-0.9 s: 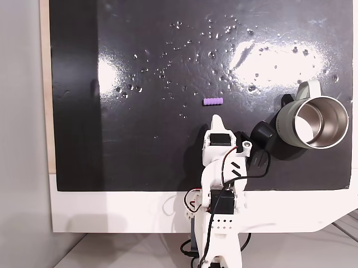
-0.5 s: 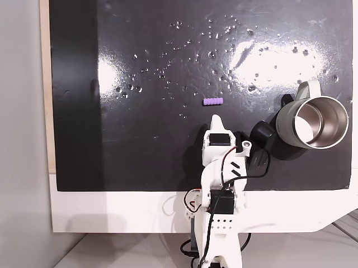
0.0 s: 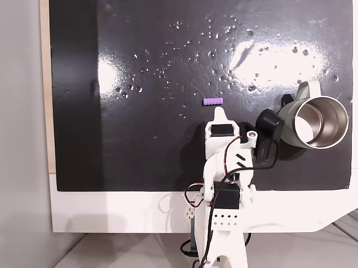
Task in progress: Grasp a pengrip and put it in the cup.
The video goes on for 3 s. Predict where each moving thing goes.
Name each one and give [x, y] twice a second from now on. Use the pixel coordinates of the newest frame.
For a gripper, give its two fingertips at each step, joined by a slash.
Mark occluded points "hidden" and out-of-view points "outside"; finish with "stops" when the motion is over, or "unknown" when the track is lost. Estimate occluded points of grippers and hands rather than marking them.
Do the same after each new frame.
purple pen grip: [213, 102] [213, 102] [213, 102] [214, 101] [232, 97] [288, 125] [310, 134]
gripper: [221, 113]/[221, 113] [221, 105]/[222, 93] [218, 106]/[219, 93] [216, 105]/[216, 105] [231, 98]/[231, 98] [296, 132]/[296, 132] [316, 141]/[316, 141]

